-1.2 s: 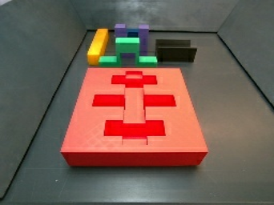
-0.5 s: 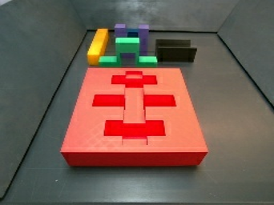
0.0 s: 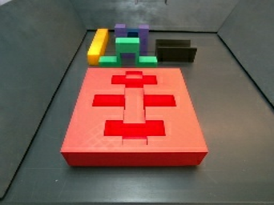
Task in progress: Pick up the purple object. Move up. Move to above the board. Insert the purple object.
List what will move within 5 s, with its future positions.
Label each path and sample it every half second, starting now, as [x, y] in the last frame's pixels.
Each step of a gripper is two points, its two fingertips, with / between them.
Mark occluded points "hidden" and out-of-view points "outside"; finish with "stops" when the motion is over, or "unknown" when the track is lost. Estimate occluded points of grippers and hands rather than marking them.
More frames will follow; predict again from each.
gripper: [166, 4]/[138, 4] [172, 16]/[144, 16] [167, 24]/[139, 22] [162, 26]/[135, 24] [159, 29]/[132, 27] [158, 36]/[132, 35] [158, 39]/[132, 38] [150, 38]/[139, 37] [148, 37]/[136, 36] [148, 36]/[136, 35] [150, 24]/[137, 23]

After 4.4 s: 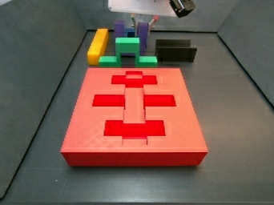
purple U-shaped block: [131, 39] hidden hidden hidden hidden hidden [110, 2] [126, 39] [141, 77] [146, 102] [140, 107]
gripper: [148, 36]/[136, 36] [149, 29]/[137, 29] outside outside outside outside outside [172, 38]/[144, 39] [188, 83]/[161, 84] [180, 95]/[155, 96] [173, 101]/[148, 102]

